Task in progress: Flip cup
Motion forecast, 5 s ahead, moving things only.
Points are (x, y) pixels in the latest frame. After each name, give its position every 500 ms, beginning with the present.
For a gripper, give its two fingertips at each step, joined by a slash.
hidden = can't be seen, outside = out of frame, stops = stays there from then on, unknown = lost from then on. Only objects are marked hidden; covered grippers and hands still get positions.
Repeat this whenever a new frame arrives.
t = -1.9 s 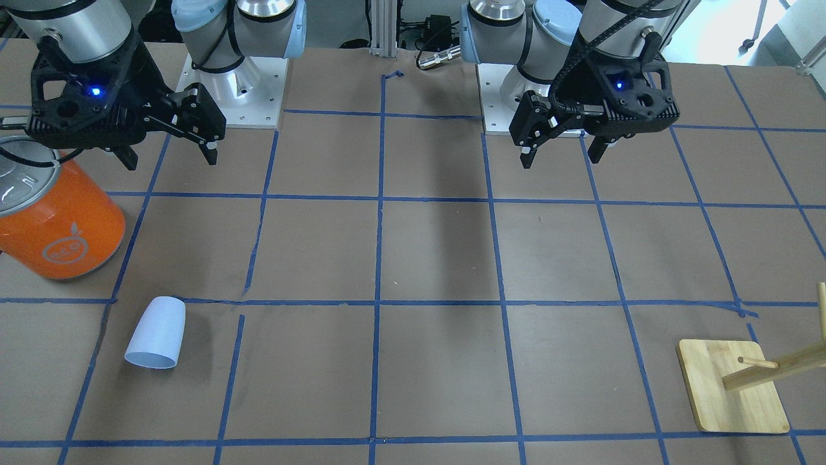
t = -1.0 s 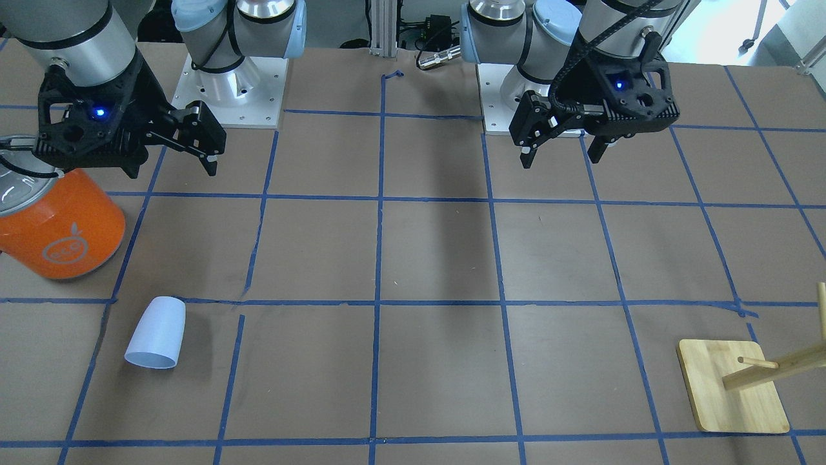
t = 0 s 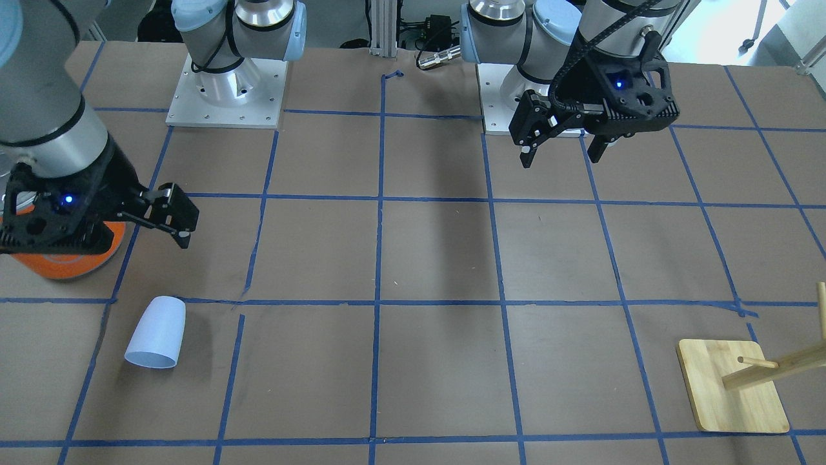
light blue cup: (157, 333) (157, 333) (157, 333) (157, 333) (157, 333) (157, 333) (157, 333) (157, 333) (157, 332) (161, 329) (202, 329)
robot's right gripper: (185, 241)/(115, 240) (147, 321)/(83, 317) (161, 344)/(106, 338) (176, 343)/(124, 339) (180, 349)/(129, 346) (186, 350)/(136, 348) (188, 352)/(137, 351) (184, 353)/(142, 352) (175, 352)/(152, 351) (171, 349)/(156, 349) (183, 341)/(167, 343)

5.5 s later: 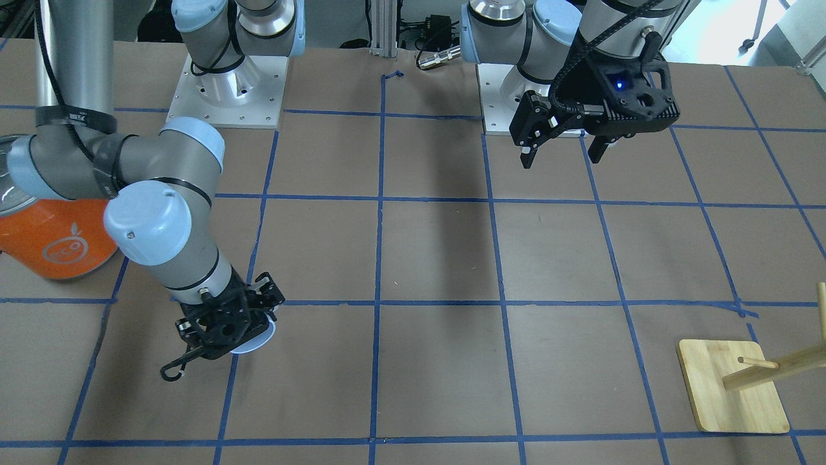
light blue cup: (246, 328) (304, 317) (362, 305) (393, 301) (396, 302) (399, 303) stops
robot's left gripper: (589, 160)/(527, 164) (589, 160)/(527, 164) (589, 159)/(527, 164) (589, 159)/(527, 164) (589, 159)/(527, 164) (589, 159)/(527, 164) (589, 159)/(527, 164) (589, 159)/(527, 164) (590, 162)/(529, 166) (601, 194)/(545, 198) (569, 251)/(523, 253)
robot's right gripper: (259, 328)/(245, 336) (336, 310)/(326, 322) (394, 298)/(391, 310) (418, 299)/(419, 311) (417, 300)/(419, 312) (420, 299)/(421, 311) (419, 299)/(419, 311) (420, 296)/(421, 313) (418, 281)/(421, 322) (414, 271)/(416, 313) (392, 259)/(389, 305)

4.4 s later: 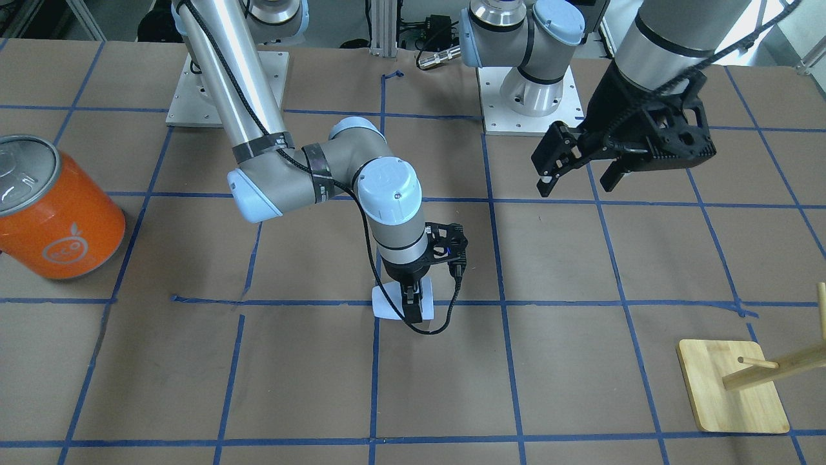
light blue cup: (403, 300) (403, 300) (403, 300) (403, 300) (403, 300) (404, 302) (416, 313) (457, 337) (545, 378) (565, 379) (582, 377)
robot's left gripper: (600, 188)/(543, 193) (578, 243)/(530, 245) (528, 293)/(491, 295) (479, 307)/(449, 306) (425, 293)/(397, 287) (412, 290)/(386, 284) (401, 296)/(395, 295) (433, 337)/(429, 338) (522, 372)/(516, 372) (587, 374)/(582, 374) (586, 375)/(581, 375)
robot's right gripper: (416, 273)/(417, 315) (399, 261)/(397, 306) (338, 234)/(321, 284) (308, 197)/(273, 244) (288, 169)/(234, 206) (280, 152)/(215, 175) (251, 143)/(180, 154) (241, 134)/(171, 140) (230, 135)/(162, 139) (230, 140)/(164, 141) (230, 156)/(163, 158)

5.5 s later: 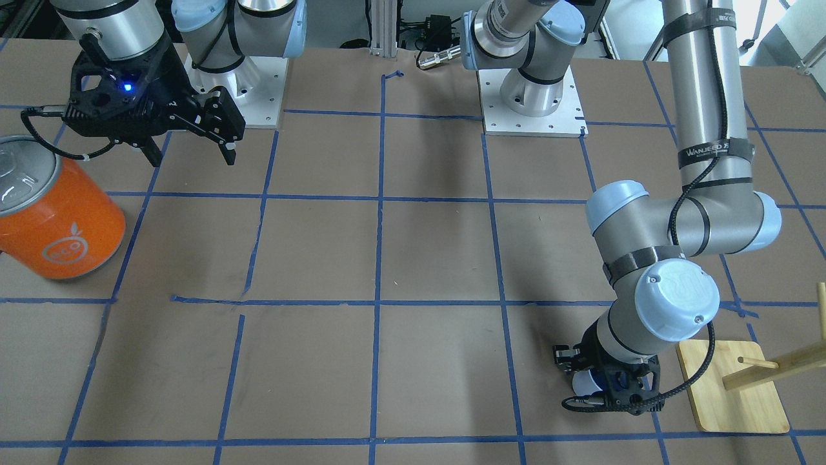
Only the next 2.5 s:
robot's left gripper: (583, 371)/(570, 371) (608, 348)/(551, 347) (586, 279)/(520, 272) (572, 207)/(510, 200) (570, 186)/(504, 180) (565, 178)/(499, 171)

